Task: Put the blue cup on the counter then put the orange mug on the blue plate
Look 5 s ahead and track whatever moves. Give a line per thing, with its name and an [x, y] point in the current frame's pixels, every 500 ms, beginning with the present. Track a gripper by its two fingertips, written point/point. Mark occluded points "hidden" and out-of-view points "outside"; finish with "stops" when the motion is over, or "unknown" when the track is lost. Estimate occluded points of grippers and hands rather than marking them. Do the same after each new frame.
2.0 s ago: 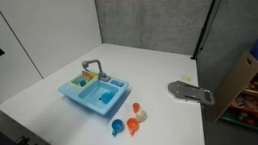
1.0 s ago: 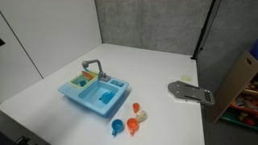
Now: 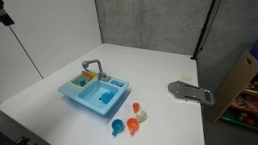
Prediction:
gripper: [9, 25]/outside [32, 32]/[20, 30] [47, 40]/[35, 39] [50, 41]/[38, 40] [51, 44]/[39, 42] [60, 50]/[48, 48] [64, 54]/[53, 52] [70, 60]/[59, 58] [74, 64]/[64, 62] [74, 64]/[64, 62] [77, 69]/[67, 67]

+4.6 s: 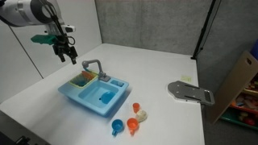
gripper: [75, 64]/[64, 62] [77, 70]/[68, 69] [77, 75]/[68, 73] [79, 77]/[70, 75] [80, 79]/[72, 76] [81, 81]/[74, 77] [83, 82]/[76, 78] [84, 82]/[77, 78] [85, 84]/[78, 79] [85, 85]/[78, 80] [84, 85]/[80, 83]

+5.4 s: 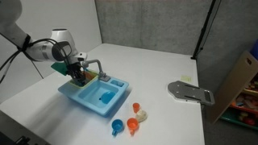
small blue cup: [82, 83] [80, 80] [76, 79] [73, 82] [70, 85] [68, 86] [68, 85] [69, 86] stops
gripper: [83, 84]/[80, 82] [81, 80]/[77, 78] [77, 78]/[73, 76] [75, 81]/[71, 79] [72, 84]/[67, 83] [70, 85]/[65, 84] [71, 85]/[65, 84] [71, 86]/[65, 84] [71, 87]/[66, 85] [73, 87]/[63, 85] [74, 86]/[62, 83]

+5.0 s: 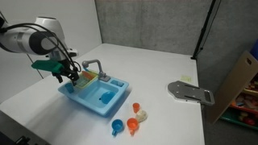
gripper: [74, 86]/[62, 83] [73, 80]/[61, 77] [73, 76]/[62, 72] [79, 80]/[69, 75] [87, 87]/[78, 80] [96, 88]/[87, 79] [97, 88]/[87, 79] [99, 86]/[90, 77] [108, 83]/[99, 73] [119, 85]/[111, 73] [128, 97]/[121, 84]

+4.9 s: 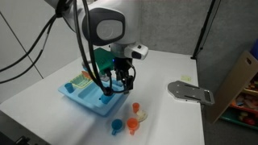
gripper: [126, 94]/[119, 81] [132, 103]/[126, 91] [132, 105]/[126, 92] [133, 107]/[127, 94] [136, 117]/[130, 103] [138, 125]/[132, 110] [137, 131]/[131, 116] [138, 130]/[131, 116] [139, 128]/[130, 115] [140, 129]/[129, 116] [139, 129]/[129, 117]

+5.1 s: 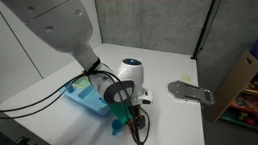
orange mug with handle: [133, 125] [132, 125] [133, 126] [129, 119] [126, 113] [125, 112] [124, 110] [121, 102] [117, 94] [107, 92] [98, 92]
gripper: [138, 129]/[128, 117] [136, 128]/[129, 120] [137, 129]/[131, 121] [134, 124]/[127, 115] [132, 116]/[125, 107] [131, 116]/[124, 106] [130, 115]/[123, 105] [128, 107]/[121, 99] [122, 96]/[115, 91] [111, 92]/[104, 87] [103, 92]/[96, 88]

